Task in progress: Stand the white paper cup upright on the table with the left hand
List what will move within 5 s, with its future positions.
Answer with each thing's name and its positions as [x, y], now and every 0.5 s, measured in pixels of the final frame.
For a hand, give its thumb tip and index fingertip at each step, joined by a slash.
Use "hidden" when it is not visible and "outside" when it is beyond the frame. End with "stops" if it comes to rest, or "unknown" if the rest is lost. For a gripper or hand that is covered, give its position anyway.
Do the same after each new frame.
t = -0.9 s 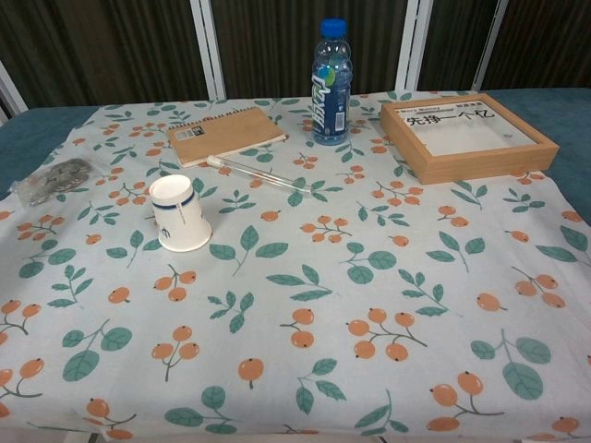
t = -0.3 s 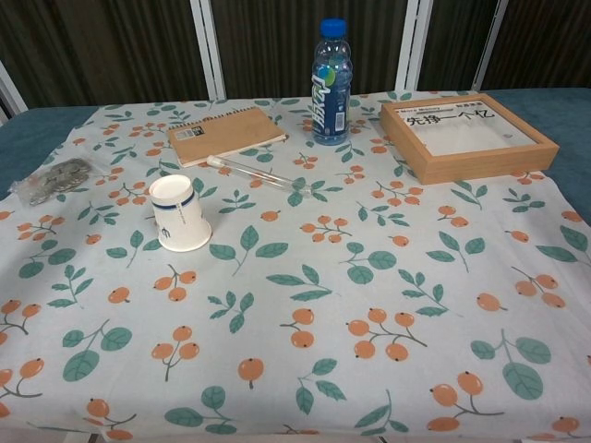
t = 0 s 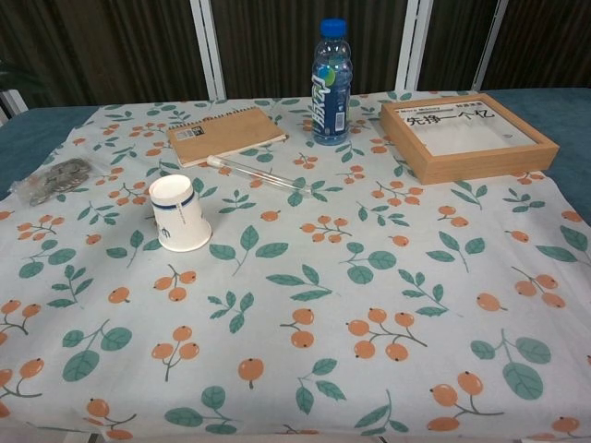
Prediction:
white paper cup: [180, 214] [180, 214] [180, 214] [180, 214] [180, 213] [190, 197] [198, 201] [200, 223] [204, 234] stops
five-fingered robot hand: [0, 150]/[44, 89] [151, 209]/[223, 142] [169, 222]/[235, 172] [164, 221]/[215, 187] [166, 218]/[202, 198] [177, 200]/[206, 180] [182, 201]/[206, 178] [182, 222]/[203, 196] [178, 230]/[200, 190] [168, 218]/[196, 166] [155, 233]/[217, 168]

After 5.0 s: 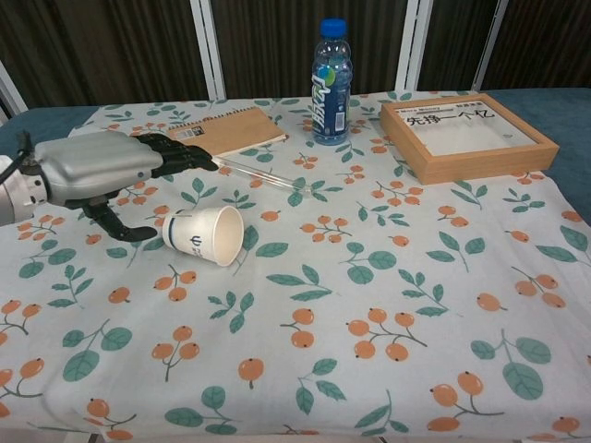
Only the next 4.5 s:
white paper cup: [205, 234] [205, 234] [205, 234] [205, 233] [217, 209] [219, 188] [201, 196] [188, 204] stops
five-fingered robot hand: [155, 233]/[217, 168] [181, 250]/[246, 194] [186, 255]/[248, 203] [193, 252]/[243, 214] [212, 224]/[245, 189] [218, 193]/[232, 153] [202, 201]/[211, 159] [199, 204]/[197, 150] [75, 176]/[99, 120] [0, 160]/[41, 102]

